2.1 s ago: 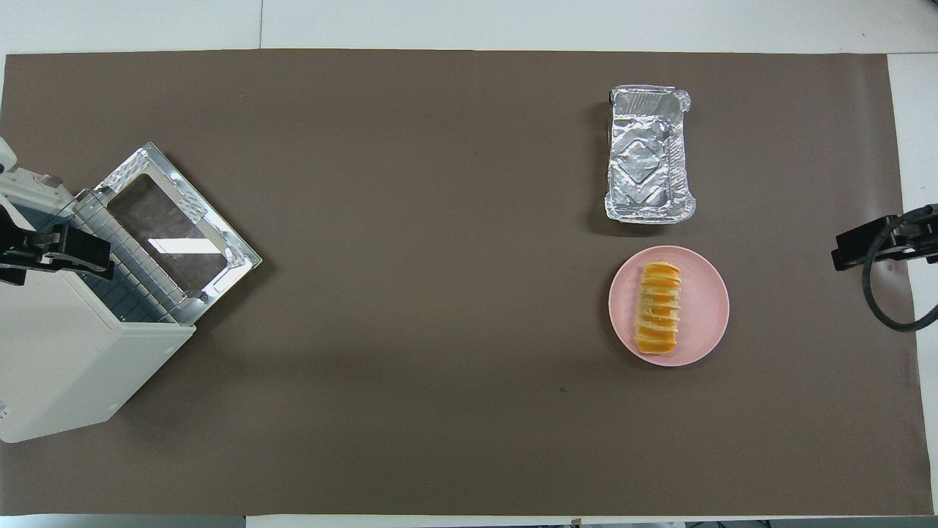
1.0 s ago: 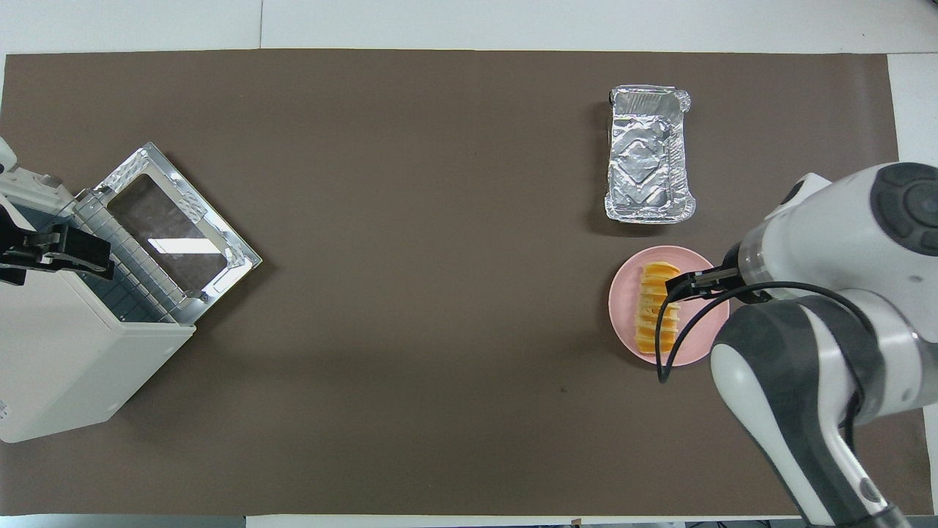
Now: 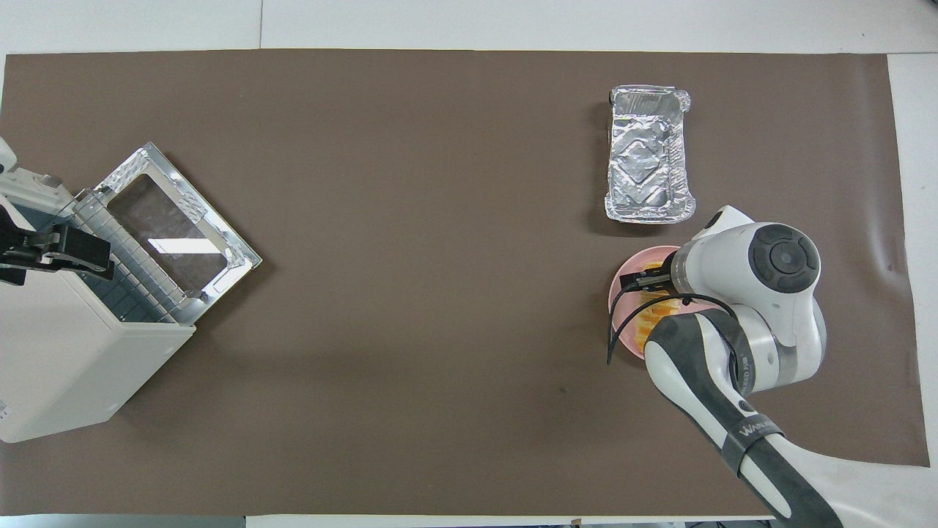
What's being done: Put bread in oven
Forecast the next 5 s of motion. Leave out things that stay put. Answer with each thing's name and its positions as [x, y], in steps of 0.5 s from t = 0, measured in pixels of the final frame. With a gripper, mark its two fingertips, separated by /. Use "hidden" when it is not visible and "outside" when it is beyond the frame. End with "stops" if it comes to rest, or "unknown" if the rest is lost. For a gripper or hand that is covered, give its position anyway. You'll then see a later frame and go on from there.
ridged golden bread loaf: [660, 308] [668, 294] [690, 245] [686, 176] [659, 160] [652, 161] [655, 160] [656, 159] [662, 155] [667, 156] [625, 169]
aluminium foil tray: [649, 154] [649, 154] [649, 154] [649, 154] [649, 154] [650, 154] [652, 155] [652, 155] [657, 154] [662, 156] [616, 168]
robot's right gripper: [684, 274]/[634, 281] [667, 277]/[651, 279] [707, 201]/[700, 202] [685, 136]/[678, 136] [658, 126]/[651, 127] [666, 131]/[643, 133] [709, 119]/[656, 122] [721, 125]/[671, 134] [713, 138]/[675, 146] [695, 138]/[694, 138] [678, 144]/[677, 144]

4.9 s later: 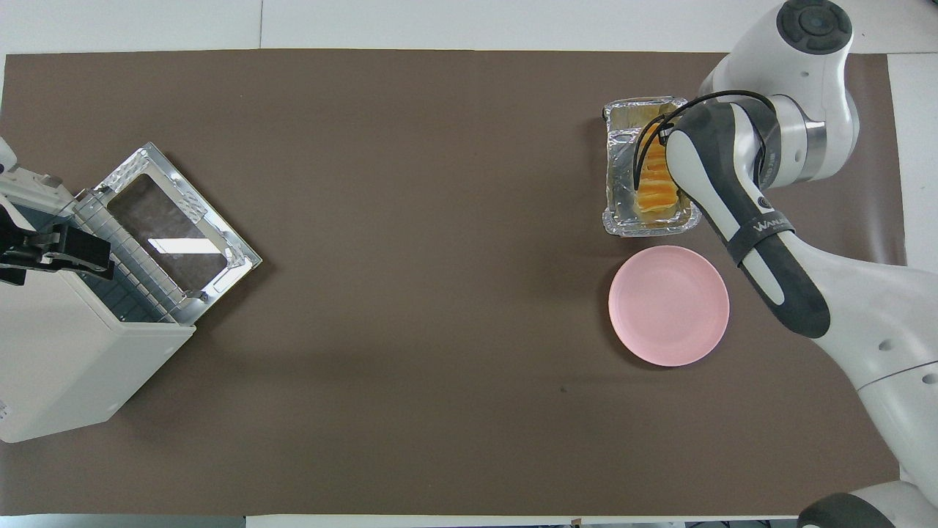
ridged golden bread loaf: [658, 166] [514, 178] [417, 227] [414, 243] [413, 248] [413, 248] hidden hidden hidden hidden hidden
aluminium foil tray: [649, 167] [503, 173] [399, 227] [399, 244] [399, 248] [399, 248] [399, 248] [399, 248] [399, 248] [399, 247] [348, 216]
robot's left gripper: [108, 270]/[26, 276] [108, 270]/[26, 276] [108, 270]/[26, 276] [108, 270]/[26, 276] [109, 269]/[27, 275] [256, 248]/[179, 247] [457, 256]/[399, 258] [473, 270]/[424, 274] [456, 272]/[433, 274] [444, 267]/[436, 267] [402, 232]/[401, 232]
robot's right gripper: [683, 147]/[682, 147] [554, 153]/[553, 153] [443, 209]/[442, 209] [439, 227]/[435, 228] [522, 192]/[475, 189] [727, 148]/[660, 153] [886, 189]/[809, 197] outside/[856, 272] outside/[868, 261] outside/[873, 251] outside/[881, 247]

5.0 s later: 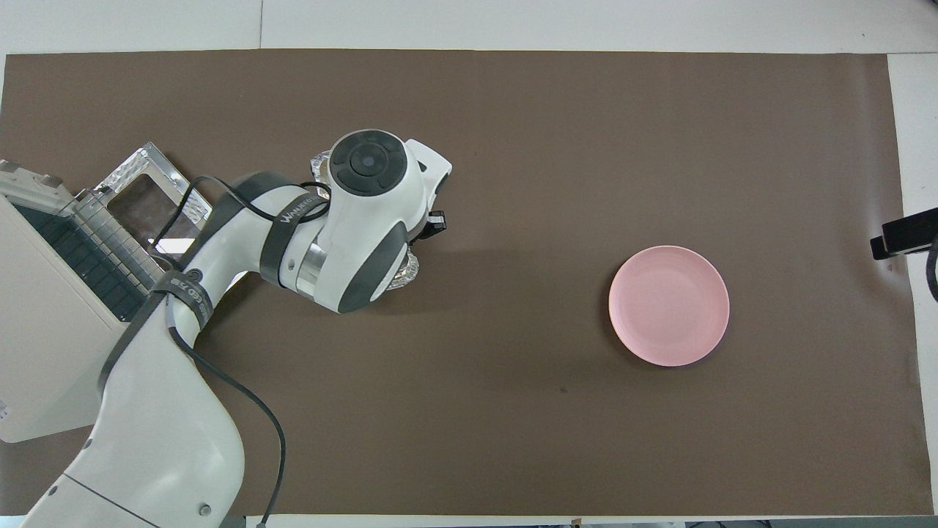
ridged golden bread loaf: hidden [222, 194] [140, 217] [105, 234] [111, 241] [108, 244] [102, 248] [100, 254] stops
aluminium foil tray: [363, 219] [206, 198] [127, 225] [95, 239] [100, 245] [97, 249] stops
robot's left gripper: [412, 241]/[411, 241] [252, 189]/[251, 190] [164, 207]/[163, 207] [142, 232]/[141, 233] [153, 229]/[152, 230] [151, 232]/[150, 233] [138, 238]/[138, 239] [146, 249]/[145, 249] [154, 247]/[143, 257] [162, 215]/[118, 255] [145, 186]/[88, 218]

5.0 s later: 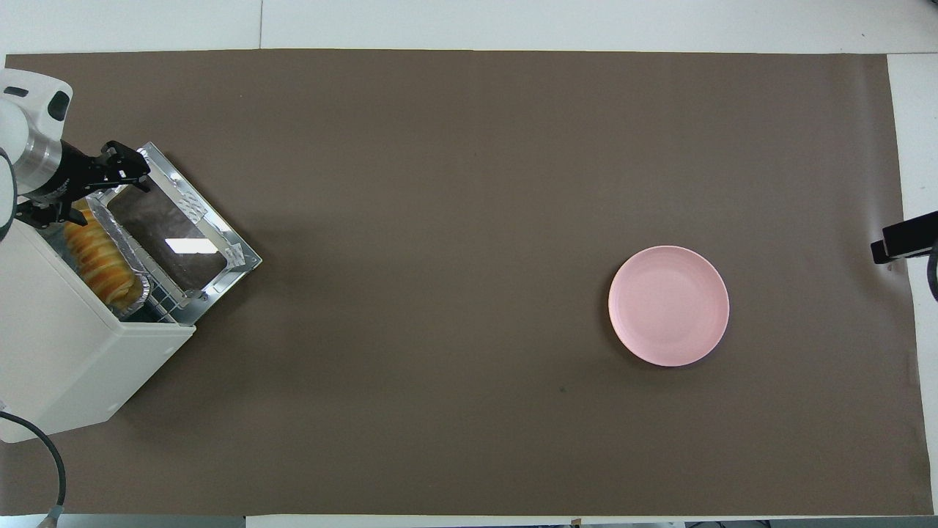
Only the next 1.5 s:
robot's left gripper: [143, 186]/[86, 217] [64, 230]/outside [84, 256]/[5, 269] [81, 257]/[1, 270]

